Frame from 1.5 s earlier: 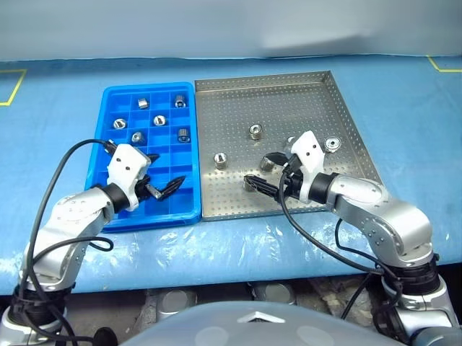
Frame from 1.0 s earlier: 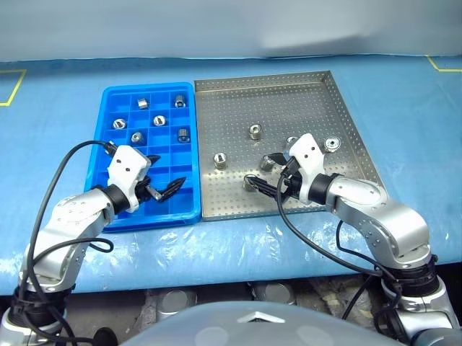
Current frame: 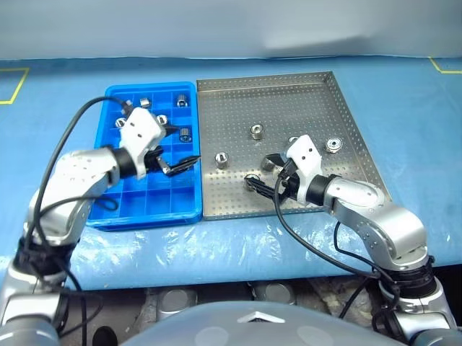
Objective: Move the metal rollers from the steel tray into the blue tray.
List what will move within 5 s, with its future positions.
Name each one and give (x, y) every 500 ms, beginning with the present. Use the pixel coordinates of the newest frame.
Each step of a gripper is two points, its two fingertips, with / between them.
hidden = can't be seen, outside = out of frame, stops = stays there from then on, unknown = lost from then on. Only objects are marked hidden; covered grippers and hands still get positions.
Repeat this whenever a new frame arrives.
metal roller: (222, 160) (214, 160) (206, 161) (201, 157) (152, 117) (117, 152) hidden hidden (99, 174) (95, 176) (94, 177)
metal roller: (257, 132) (248, 131) (238, 130) (237, 130) (243, 130) (257, 132) (256, 132) (248, 131) (239, 131) (235, 130) (215, 130)
metal roller: (251, 182) (244, 182) (238, 182) (236, 182) (241, 182) hidden (250, 182) (244, 182) (237, 182) (234, 182) (232, 182)
metal roller: (269, 164) (261, 162) (253, 160) (251, 160) (256, 161) hidden hidden hidden (253, 161) stops
metal roller: (294, 143) (285, 141) (276, 139) (274, 138) hidden (294, 144) (292, 143) (285, 142) (276, 139) stops
metal roller: (334, 146) (323, 141) (313, 137) (312, 136) (316, 138) (336, 143) (336, 145) (326, 139) (314, 134) (312, 132) (317, 135)
left gripper: (179, 128)/(201, 156) (192, 140)/(201, 167) (204, 152)/(202, 178) (203, 150)/(201, 166) (152, 110)/(163, 121) (109, 150)/(125, 150) (112, 147)/(152, 146) (181, 125)/(215, 126) (223, 113)/(252, 116) (225, 122)/(243, 128) (209, 126)/(224, 134)
right gripper: (244, 179)/(266, 156) (244, 178)/(267, 158) (245, 178)/(269, 159) (243, 173)/(269, 154) (219, 167)/(243, 141) (193, 182)/(213, 151) (201, 185)/(219, 154) (216, 179)/(238, 151) (224, 172)/(249, 148) (222, 172)/(247, 147) (213, 176)/(237, 149)

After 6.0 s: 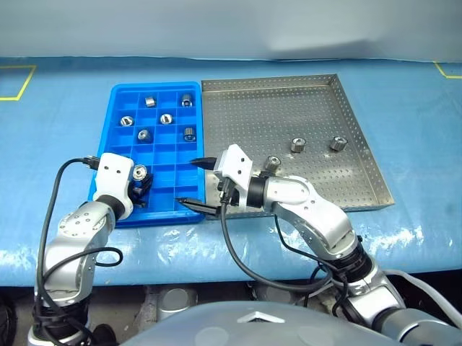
metal roller: hidden (118, 163) hidden (94, 177) (96, 176) hidden (130, 156) (131, 155) (110, 167) (102, 172) (107, 169)
metal roller: (139, 173) hidden hidden (113, 195) hidden (138, 180) (144, 177) (145, 176) (127, 185) (121, 191) (125, 188)
metal roller: hidden (250, 182) (244, 181) (234, 180) (220, 149) (145, 159) hidden hidden (103, 214) (100, 220) (104, 217)
metal roller: (272, 164) hidden (261, 162) (250, 160) (249, 159) (268, 163) (278, 166) (279, 166) (262, 161) (255, 161) (259, 161)
metal roller: (298, 145) (295, 144) (285, 141) (273, 138) (272, 138) (293, 143) (305, 148) (307, 149) hidden hidden (283, 140)
metal roller: (339, 143) (337, 143) (327, 139) (314, 133) (312, 133) (335, 143) (349, 149) (351, 151) (328, 138) (318, 135) (325, 137)
left gripper: (130, 169)/(152, 176) (167, 142)/(197, 157) (210, 146)/(229, 167) (228, 167)/(237, 184) (218, 141)/(233, 154) (137, 155)/(159, 157) (112, 169)/(142, 169) (112, 168)/(154, 167) (188, 128)/(222, 141) (213, 164)/(237, 188) (212, 173)/(235, 199)
right gripper: (175, 200)/(190, 162) (206, 185)/(225, 154) (233, 182)/(256, 157) (243, 185)/(268, 164) (233, 180)/(257, 156) (194, 190)/(210, 158) (180, 202)/(192, 166) (181, 206)/(192, 169) (229, 161)/(256, 141) (237, 154)/(263, 147) (243, 159)/(268, 153)

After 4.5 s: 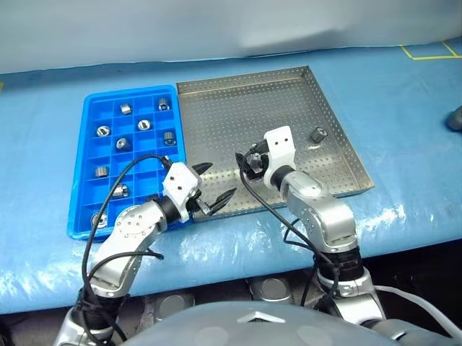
metal roller: (102, 172) (107, 169) (110, 167) (112, 165) (115, 164) (116, 164) (131, 156) (143, 150) (135, 154) (124, 160) (121, 161)
metal roller: (121, 191) (125, 188) (127, 186) (129, 185) (131, 184) (132, 183) (144, 177) (155, 172) hidden hidden hidden
metal roller: (100, 220) (104, 217) (106, 214) (108, 213) (110, 211) (110, 210) hidden (133, 195) (126, 200) (117, 207) (114, 208)
metal roller: (255, 161) (259, 161) (261, 161) (262, 165) (262, 170) (242, 146) (185, 128) (183, 147) (174, 154) (165, 158) (162, 159)
metal roller: hidden (283, 140) (286, 141) (288, 142) (291, 142) (292, 143) (308, 149) (320, 154) (312, 151) (294, 142) (278, 135)
metal roller: (318, 135) (325, 137) (327, 138) (330, 139) (332, 141) (335, 141) (352, 151) (365, 159) (356, 153) (344, 147) (341, 145)
left gripper: (213, 164)/(237, 188) (212, 173)/(235, 199) (211, 174)/(234, 201) (210, 173)/(234, 200) (210, 173)/(234, 199) (201, 159)/(230, 182) (134, 163)/(173, 173) (126, 173)/(166, 181) (160, 157)/(195, 172) (178, 152)/(212, 169) (183, 152)/(216, 169)
right gripper: (237, 154)/(263, 147) (243, 159)/(268, 153) (250, 160)/(269, 156) (251, 166)/(270, 160) (252, 172)/(270, 164) (234, 151)/(250, 140) (178, 137)/(193, 122) (168, 155)/(192, 138) (223, 120)/(263, 117) (250, 114)/(288, 116) (248, 118)/(278, 117)

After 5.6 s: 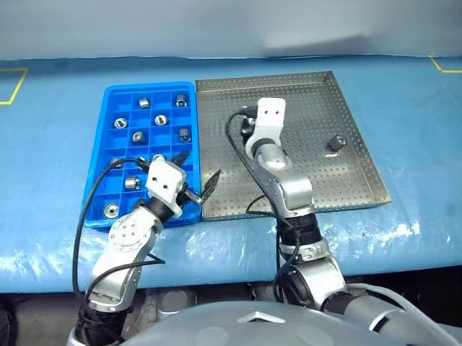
metal roller: (117, 164) (122, 161) (128, 158) (125, 159) (119, 162) (112, 166) (111, 167) (112, 166) (110, 167) (88, 183) (61, 207)
metal roller: (132, 183) (137, 181) (142, 178) (140, 179) (135, 182) (130, 185) (128, 186) (129, 186) (128, 187) hidden (85, 223)
metal roller: (111, 210) hidden hidden (118, 206) (113, 209) (109, 213) (108, 214) (108, 214) (107, 215) (90, 232) (69, 259)
metal roller: (159, 161) (163, 159) (168, 157) (166, 158) (160, 160) (155, 162) (154, 162) (154, 162) (152, 163) hidden (107, 190)
metal roller: (258, 125) (222, 134) (202, 163) (192, 176) hidden hidden hidden hidden hidden hidden hidden
metal roller: (337, 143) (343, 146) (348, 149) (346, 148) (339, 144) (331, 141) (328, 140) (331, 141) hidden (304, 130) (275, 123)
left gripper: (188, 152)/(220, 169) (171, 159)/(204, 176) (165, 169)/(198, 190) (173, 171)/(203, 194) (194, 168)/(221, 193) (215, 166)/(240, 193) (220, 167)/(245, 193) (219, 167)/(243, 192) (216, 146)/(243, 170) (235, 109)/(259, 134) (257, 106)/(276, 129)
right gripper: (246, 123)/(267, 119) (208, 133)/(231, 126) (184, 160)/(212, 151) (198, 160)/(228, 153) (252, 144)/(283, 146) (305, 127)/(338, 138) (318, 129)/(344, 138) (324, 118)/(361, 127) (322, 110)/(373, 119) (324, 130)/(371, 142) (313, 154)/(359, 160)

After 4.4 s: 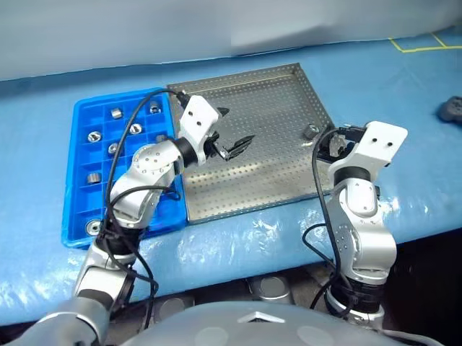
metal roller: (94, 178) (66, 201) (38, 232) (25, 249) (22, 254) (14, 267) (11, 272) hidden hidden hidden (126, 159)
metal roller: hidden (90, 217) (66, 245) (56, 260) (53, 264) (46, 275) (43, 279) (67, 252) (96, 217) (125, 190) (142, 179)
metal roller: (95, 227) (73, 252) (53, 284) hidden hidden hidden hidden hidden hidden hidden (121, 205)
metal roller: hidden (113, 186) (84, 208) (72, 221) (69, 224) (60, 234) (57, 236) (84, 215) (117, 187) (150, 165) (167, 158)
metal roller: hidden hidden (121, 213) (109, 223) (106, 226) (98, 232) (95, 235) (119, 219) (148, 198) (177, 181) (192, 176)
metal roller: (310, 131) (281, 123) (251, 121) hidden (231, 122) hidden hidden hidden hidden (122, 137) (131, 182)
left gripper: (230, 110)/(255, 136) (257, 105)/(277, 129) (255, 109)/(273, 127) (231, 102)/(259, 111) (219, 107)/(245, 115) (212, 118)/(238, 125) (206, 119)/(223, 125) (175, 118)/(196, 122) (136, 118)/(160, 120) (111, 136)/(137, 137) (119, 181)/(144, 185)
right gripper: (327, 125)/(375, 138) (311, 154)/(357, 158) (323, 158)/(368, 168) (328, 162)/(374, 172) (328, 159)/(375, 170) (331, 163)/(376, 173) (332, 161)/(377, 172) (290, 154)/(330, 155) (239, 147)/(272, 134) (198, 153)/(223, 129) (178, 191)/(193, 158)

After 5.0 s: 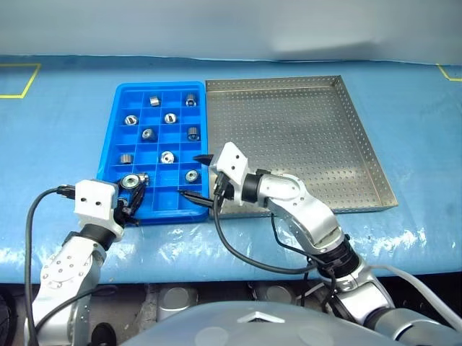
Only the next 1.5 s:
metal roller: (126, 159) (123, 160) (117, 164) hidden
metal roller: (142, 179) (139, 180) hidden (133, 184)
metal roller: (121, 205) hidden hidden (113, 210)
metal roller: (167, 158) (164, 159) (158, 161) (160, 160)
metal roller: (131, 182) (150, 192) (162, 200) (164, 200)
left gripper: (119, 181)/(144, 185) (139, 189)/(161, 197) (149, 183)/(175, 204) (123, 145)/(159, 154)
right gripper: (178, 191)/(193, 158) (180, 198)/(195, 164) (186, 194)/(202, 161) (222, 176)/(245, 153)

